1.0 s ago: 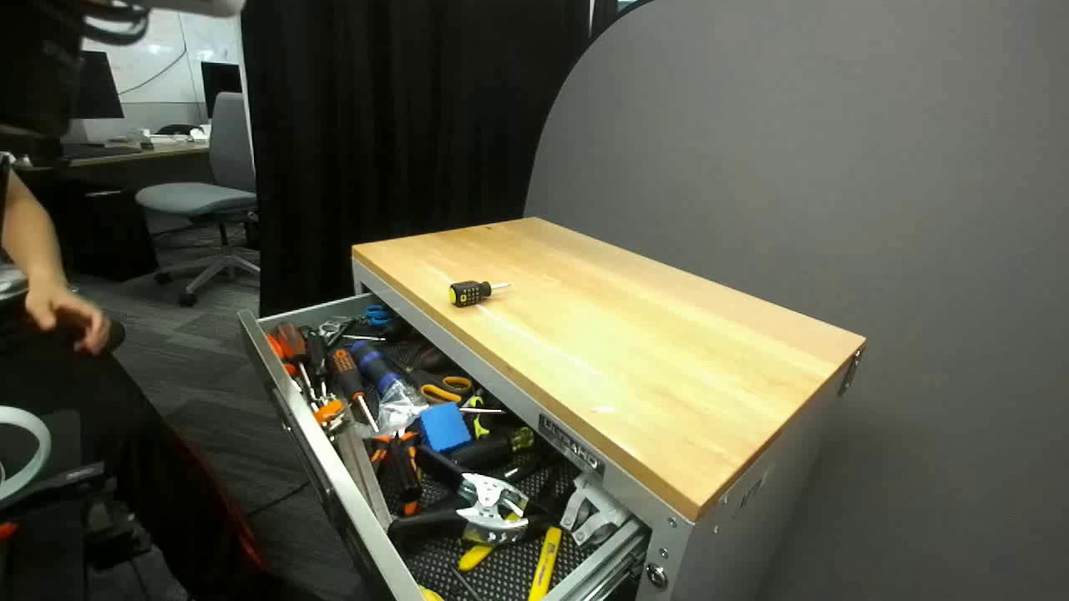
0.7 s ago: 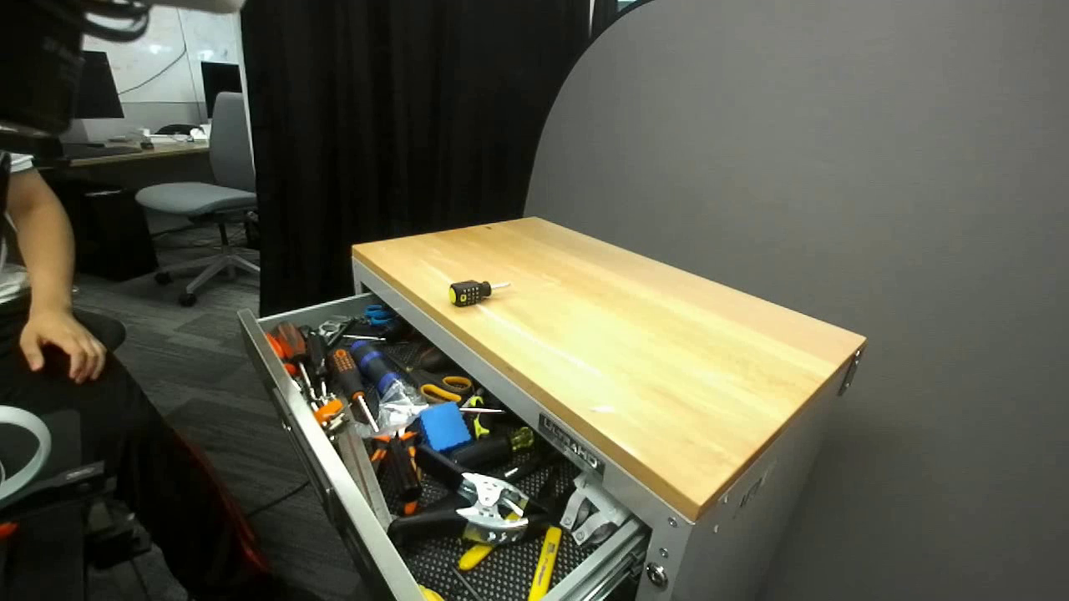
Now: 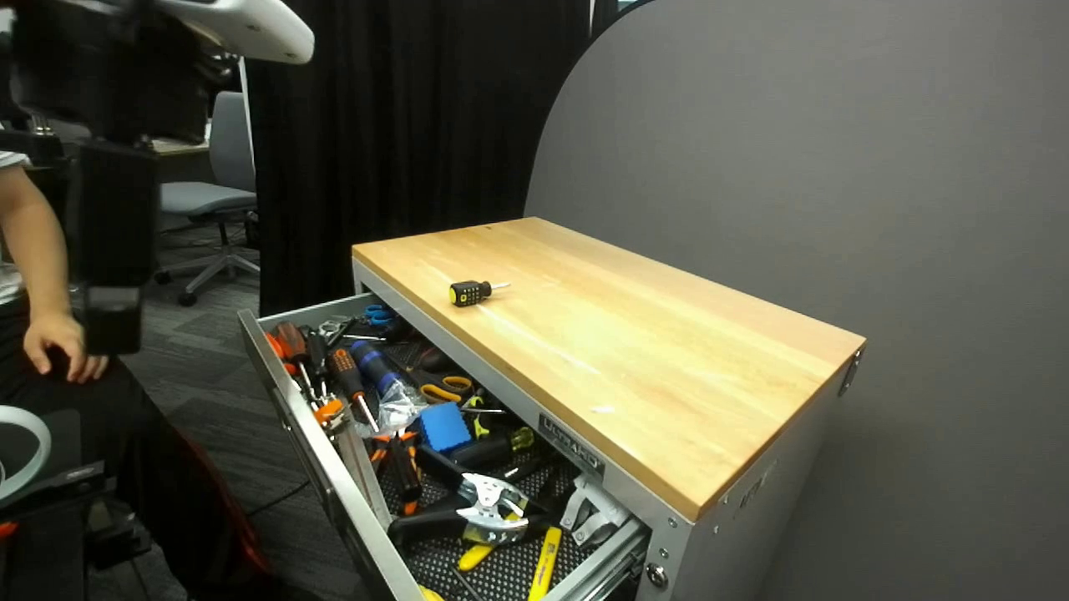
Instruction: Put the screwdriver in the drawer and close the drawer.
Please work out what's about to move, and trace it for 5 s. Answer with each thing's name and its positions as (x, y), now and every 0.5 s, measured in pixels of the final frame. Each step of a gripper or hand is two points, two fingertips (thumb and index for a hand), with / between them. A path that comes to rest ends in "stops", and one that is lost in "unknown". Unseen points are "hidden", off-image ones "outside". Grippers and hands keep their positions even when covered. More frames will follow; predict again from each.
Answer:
stubby black and yellow screwdriver: (474, 292) (474, 292) (474, 292) (474, 292) (474, 292) (474, 292) (474, 292) (474, 292) (474, 293) (449, 327) (428, 358)
human hand: (43, 371)/(72, 379) (37, 372)/(66, 382) (30, 377)/(53, 387) (35, 377)/(58, 387) (38, 376)/(60, 387) (38, 376)/(60, 387) (38, 376)/(60, 387) (39, 374)/(61, 386) (36, 375)/(58, 387) (31, 374)/(51, 386) (28, 374)/(48, 386)
gripper: (103, 357)/(106, 317) (313, 278)/(278, 265) (430, 286)/(393, 270) (468, 289)/(434, 272) (484, 285)/(451, 267) (492, 289)/(460, 271) (478, 319)/(449, 299) (476, 317)/(454, 302) (470, 311)/(458, 303) (451, 338)/(439, 328) (399, 400)/(390, 387)

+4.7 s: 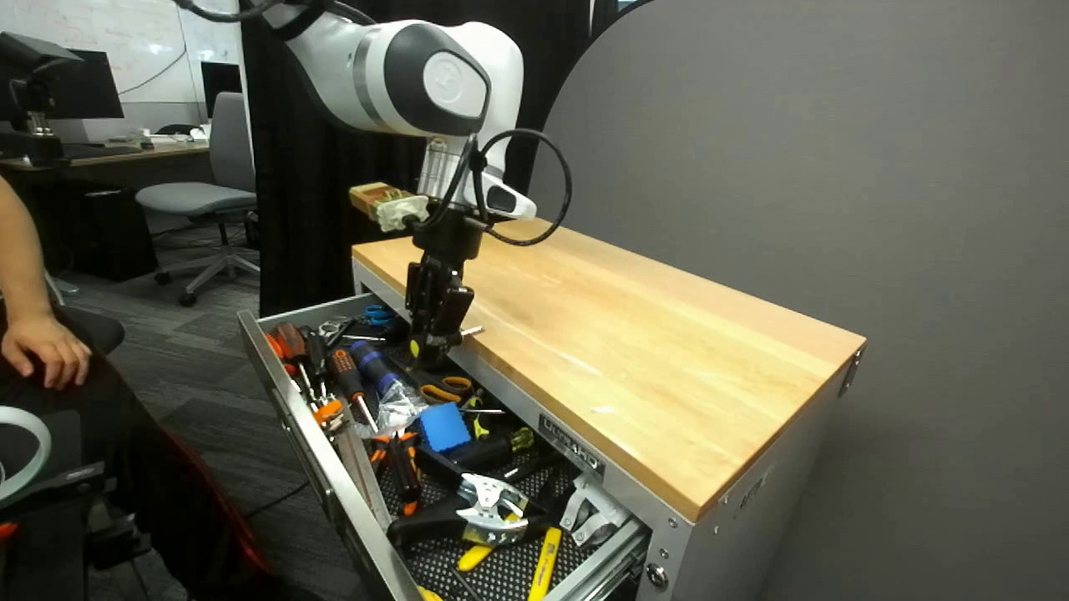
stubby black and yellow screwdriver: (438, 342) (424, 367) (410, 391) (404, 401) (404, 401) (425, 393) (454, 382) hidden hidden hidden hidden
metal tool drawer with black front: (428, 461) (428, 461) (428, 461) (428, 461) (428, 461) (443, 457) (461, 452) (475, 447) (486, 439) stops
gripper: (430, 362)/(419, 351) (391, 406)/(381, 391) (368, 422)/(344, 388) (303, 497)/(285, 443) (303, 509)/(301, 483) (338, 476)/(338, 475) (373, 441)/(373, 439) (399, 421)/(399, 419) (433, 401)/(433, 399) (431, 387)/(430, 385) (435, 391)/(429, 374)

